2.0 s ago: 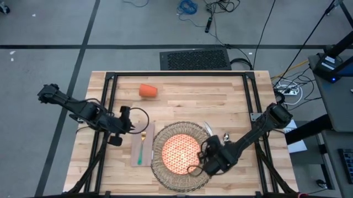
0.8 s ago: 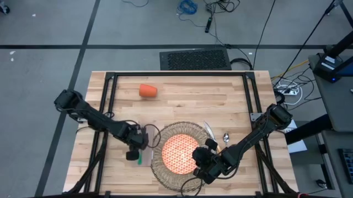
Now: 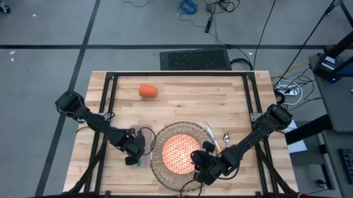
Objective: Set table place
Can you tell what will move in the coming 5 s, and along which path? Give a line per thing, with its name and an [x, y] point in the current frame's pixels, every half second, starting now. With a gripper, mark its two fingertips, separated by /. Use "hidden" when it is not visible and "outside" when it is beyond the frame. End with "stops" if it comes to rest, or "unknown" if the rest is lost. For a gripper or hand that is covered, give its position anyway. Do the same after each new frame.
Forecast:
woven wicker charger: [183, 157] [183, 157] [183, 157] [183, 157] [183, 157] [183, 157] [182, 155] [180, 150] [179, 145] [175, 141] [176, 142]
orange patterned plate: [181, 154] [181, 154] [181, 154] [181, 154] [181, 154] [181, 154] [180, 152] [178, 147] [176, 142] [174, 138] [175, 139]
robot's left gripper: [134, 148]/[134, 149] [128, 146]/[128, 147] [132, 146]/[132, 147] [137, 152]/[137, 153] [146, 158]/[146, 158] [152, 159]/[152, 160] [152, 154]/[152, 155] [151, 148]/[151, 148] [153, 144]/[153, 144] [155, 144]/[155, 145] [156, 149]/[156, 150]
robot's right gripper: [191, 162]/[192, 159] [191, 166]/[192, 163] [192, 168]/[193, 164] [203, 169]/[204, 165] [207, 171]/[209, 168] [206, 168]/[208, 166] [203, 167]/[204, 164] [199, 160]/[200, 157] [197, 156]/[198, 154] [195, 153]/[196, 150] [194, 152]/[195, 149]

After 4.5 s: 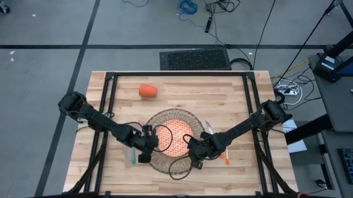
robot's left gripper: [155, 144]/[155, 145] [156, 149]/[156, 150] [157, 154]/[157, 155] [158, 154]/[157, 155] [157, 155]/[157, 156] [156, 156]/[156, 157] [154, 159]/[154, 160] [153, 160]/[153, 161] [152, 162]/[152, 163] [151, 161]/[150, 162] [149, 164]/[148, 165]
robot's right gripper: [195, 153]/[196, 150] [194, 152]/[195, 149] [200, 152]/[201, 149] [204, 157]/[205, 154] [203, 155]/[204, 152] [213, 148]/[214, 145] [217, 145]/[219, 143] [215, 144]/[217, 142] [217, 142]/[218, 142] [215, 145]/[216, 145] [222, 143]/[223, 142]

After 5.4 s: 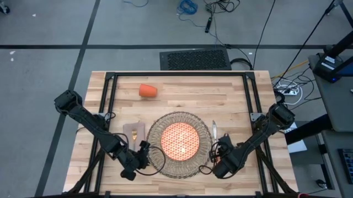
spoon with orange handle: [227, 148] [227, 148] [227, 148] hidden hidden hidden hidden [223, 141] hidden hidden [222, 142]
robot's right gripper: [223, 149]/[224, 149] [225, 151]/[229, 150] [225, 150]/[227, 150] [225, 148]/[226, 148] [223, 143]/[225, 143] [224, 140]/[225, 140] [222, 136]/[224, 136] [221, 135]/[223, 135] [219, 137]/[222, 137] [222, 139]/[225, 139] [216, 136]/[220, 135]

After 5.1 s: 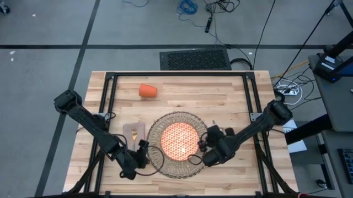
orange cup: [148, 91] [148, 91] [148, 91] [148, 91] [148, 91] [151, 91] [157, 92] [165, 92] hidden hidden hidden
robot's left gripper: [150, 162]/[149, 163] [148, 119]/[148, 120] [144, 93]/[145, 94] [138, 88]/[141, 91] [137, 89]/[141, 92] [146, 93]/[149, 95] [155, 98]/[155, 98] [163, 99]/[163, 99] [173, 104]/[173, 104] [188, 104]/[188, 104] [189, 109]/[189, 109]
robot's right gripper: [210, 135]/[213, 133] [193, 133]/[195, 131] [192, 128]/[194, 125] [193, 131]/[195, 127] [193, 132]/[195, 128] [193, 132]/[195, 129] [193, 132]/[195, 129] [197, 143]/[199, 139] [200, 163]/[201, 159] [205, 170]/[206, 167] [205, 174]/[206, 170]

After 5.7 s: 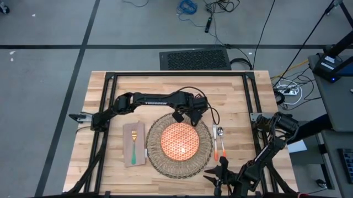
robot's left gripper: [191, 109]/[191, 109] [192, 109]/[191, 110] [196, 107]/[194, 109] [197, 108]/[195, 110] [197, 109]/[195, 110] [202, 107]/[200, 108] [196, 93]/[195, 95] [155, 87]/[155, 90] [128, 102]/[128, 104] [128, 105]/[129, 107] [144, 117]/[144, 120]
robot's right gripper: [203, 175]/[204, 172] [203, 175]/[204, 172] [203, 175]/[204, 172] [203, 176]/[204, 172] [203, 177]/[204, 173] [203, 176]/[204, 173] [201, 171]/[202, 167] [219, 138]/[221, 133] [233, 124]/[235, 120] [229, 125]/[230, 122] [232, 129]/[233, 125]

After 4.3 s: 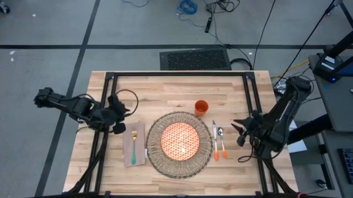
robot's left gripper: [130, 111]/[131, 114] [136, 106]/[137, 108] [150, 130]/[149, 132] [151, 136]/[151, 139] [141, 125]/[142, 128] [143, 116]/[143, 118] [147, 105]/[148, 107] [149, 96]/[150, 98] [146, 93]/[147, 95] [139, 99]/[139, 99] [137, 98]/[137, 99]
robot's right gripper: [231, 123]/[233, 120] [230, 125]/[231, 122] [236, 136]/[237, 131] [220, 164]/[218, 159] [229, 135]/[229, 132] [224, 124]/[224, 122] [220, 112]/[220, 110] [219, 99]/[219, 97] [221, 96]/[221, 94] [224, 95]/[225, 93] [229, 96]/[230, 94]

